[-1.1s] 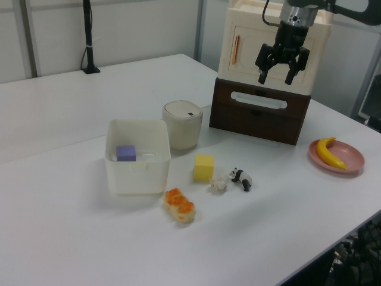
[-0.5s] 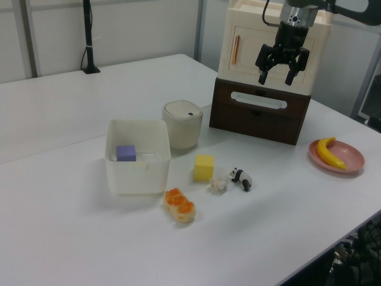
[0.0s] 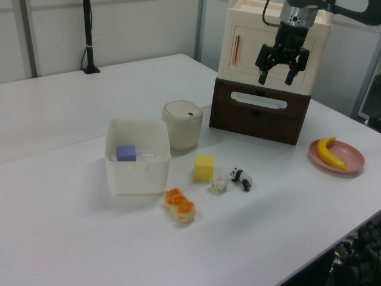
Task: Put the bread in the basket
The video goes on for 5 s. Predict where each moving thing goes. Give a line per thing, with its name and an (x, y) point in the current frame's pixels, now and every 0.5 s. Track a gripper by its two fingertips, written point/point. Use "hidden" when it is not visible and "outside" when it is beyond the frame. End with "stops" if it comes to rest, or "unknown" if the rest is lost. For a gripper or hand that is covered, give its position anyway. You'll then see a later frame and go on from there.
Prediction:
orange-topped bread roll: (179, 206) (179, 206) (179, 206) (179, 206) (179, 206) (179, 206) (179, 206) (179, 206) (179, 206) (183, 204) (187, 193)
gripper: (288, 85)/(263, 84) (286, 89)/(261, 89) (266, 112)/(246, 115) (246, 133)/(225, 139) (233, 157)/(212, 167) (214, 176)/(191, 186) (204, 179)/(181, 191) (195, 190)/(171, 203) (193, 192)/(170, 205) (190, 202)/(178, 210) (190, 195)/(186, 198)

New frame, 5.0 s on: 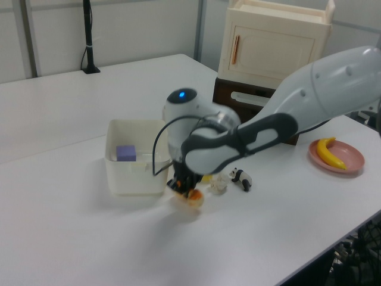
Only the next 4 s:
orange-topped bread roll: (188, 193) (208, 143) (181, 119) (158, 121) (149, 136) (147, 157) (145, 170) stops
gripper: (191, 194)/(187, 196) (212, 145)/(209, 146) (183, 118)/(180, 118) (155, 119)/(152, 120) (153, 126)/(142, 129) (161, 122)/(135, 129) (185, 112)/(158, 120) (247, 91)/(221, 99) (277, 85)/(252, 88)

